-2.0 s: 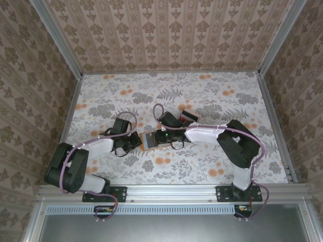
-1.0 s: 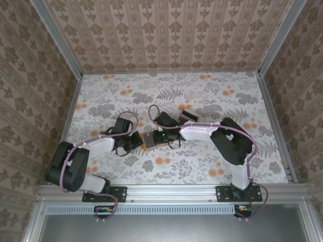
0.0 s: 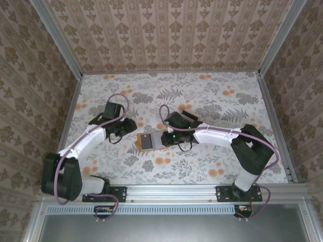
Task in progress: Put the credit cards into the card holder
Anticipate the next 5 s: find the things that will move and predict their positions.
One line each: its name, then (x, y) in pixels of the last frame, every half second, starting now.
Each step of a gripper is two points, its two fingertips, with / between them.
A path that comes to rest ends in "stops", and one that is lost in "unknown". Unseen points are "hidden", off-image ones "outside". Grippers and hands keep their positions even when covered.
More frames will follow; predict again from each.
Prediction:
black credit card: (146, 142) (148, 142) (151, 143) stops
robot's left gripper: (131, 130)/(135, 128) (137, 137)/(137, 137) (147, 151)/(147, 151) (154, 141)/(158, 139) (151, 123)/(157, 121) (170, 124)/(176, 123) stops
robot's right gripper: (163, 142)/(164, 142) (161, 144)/(162, 144) (149, 129)/(150, 129) (157, 122)/(159, 122) (178, 111)/(190, 109) (188, 119)/(200, 114) (187, 119)/(199, 115) (190, 116)/(201, 113) (190, 116)/(200, 112) (191, 114)/(201, 111) (192, 113)/(199, 111)

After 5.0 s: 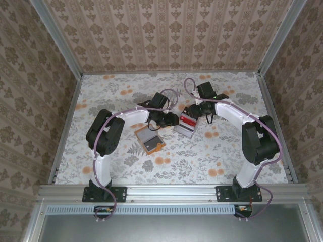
black credit card: (152, 144) (152, 144) (152, 144) (152, 144) (152, 144) (152, 144) (152, 144) (157, 141) (161, 139) stops
black credit card: (191, 113) (191, 112) (191, 111) (193, 106) (190, 108) (171, 130) (159, 144) (162, 142) (168, 137) (164, 138) (158, 139)
robot's left gripper: (172, 125)/(177, 124) (172, 125)/(177, 124) (172, 125)/(177, 124) (172, 125)/(178, 124) (171, 125)/(176, 124) (142, 114)/(148, 111) (130, 128)/(136, 125) (138, 132)/(143, 130) (140, 143)/(145, 142) (135, 140)/(140, 138) (137, 142)/(141, 140)
robot's right gripper: (192, 113)/(199, 111) (193, 112)/(197, 111) (194, 112)/(196, 111) (196, 106)/(196, 106) (194, 108)/(194, 108) (179, 125)/(179, 125) (154, 150)/(154, 150) (164, 143)/(164, 143) (172, 135)/(172, 135) (163, 134)/(163, 134) (161, 138)/(161, 138)

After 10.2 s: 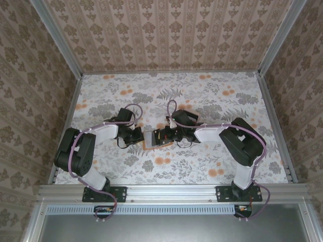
black credit card: (164, 137) (164, 139) (164, 139) (165, 140) (165, 139) (164, 138) (163, 138) (162, 137) (162, 137) (158, 138) (157, 138)
black credit card: (158, 137) (157, 139) (155, 139) (153, 140) (153, 140) (152, 139) (152, 139) (153, 137) (152, 137) (149, 137) (149, 137)
robot's left gripper: (142, 141)/(143, 141) (143, 141)/(143, 141) (143, 141)/(143, 141) (143, 141)/(143, 141) (143, 141)/(144, 140) (141, 142)/(146, 140) (142, 142)/(147, 139) (146, 138)/(148, 137) (145, 137)/(145, 137) (142, 136)/(142, 136) (142, 134)/(142, 134)
robot's right gripper: (159, 138)/(159, 138) (160, 139)/(160, 139) (157, 139)/(157, 139) (156, 140)/(158, 141) (160, 139)/(166, 139) (166, 143)/(172, 143) (163, 142)/(168, 142) (162, 141)/(168, 141) (162, 141)/(168, 141) (164, 142)/(170, 142) (146, 137)/(154, 137)

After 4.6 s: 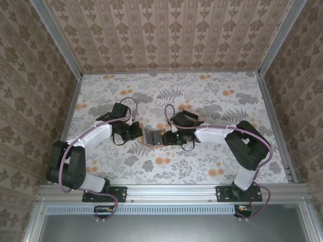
robot's left gripper: (142, 136)/(142, 136) (142, 134)/(142, 134) (142, 134)/(142, 134) (141, 135)/(141, 135) (144, 131)/(144, 131) (144, 134)/(144, 134) (135, 140)/(135, 140) stops
robot's right gripper: (163, 142)/(169, 142) (145, 137)/(153, 137) (146, 139)/(154, 139) (156, 137)/(163, 138) (155, 138)/(160, 138) (155, 137)/(159, 138) (155, 138)/(160, 138) (157, 136)/(162, 136) (155, 135)/(161, 134) (156, 138)/(162, 138) (156, 138)/(162, 137)

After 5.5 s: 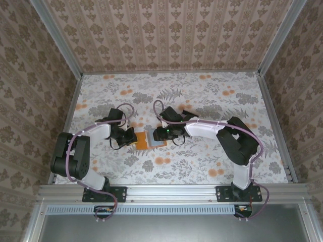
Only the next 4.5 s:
robot's left gripper: (136, 142)/(136, 142) (137, 142)/(137, 142) (139, 143)/(139, 143) (139, 143)/(140, 143) (131, 138)/(137, 136) (139, 125)/(145, 123) (167, 119)/(173, 118) (172, 122)/(178, 122) stops
robot's right gripper: (155, 138)/(161, 137) (154, 138)/(160, 138) (145, 140)/(150, 139) (144, 140)/(149, 139) (158, 126)/(163, 125) (187, 114)/(195, 114) (192, 116)/(200, 115) (189, 115)/(198, 114) (191, 114)/(199, 113) (191, 113)/(199, 112)

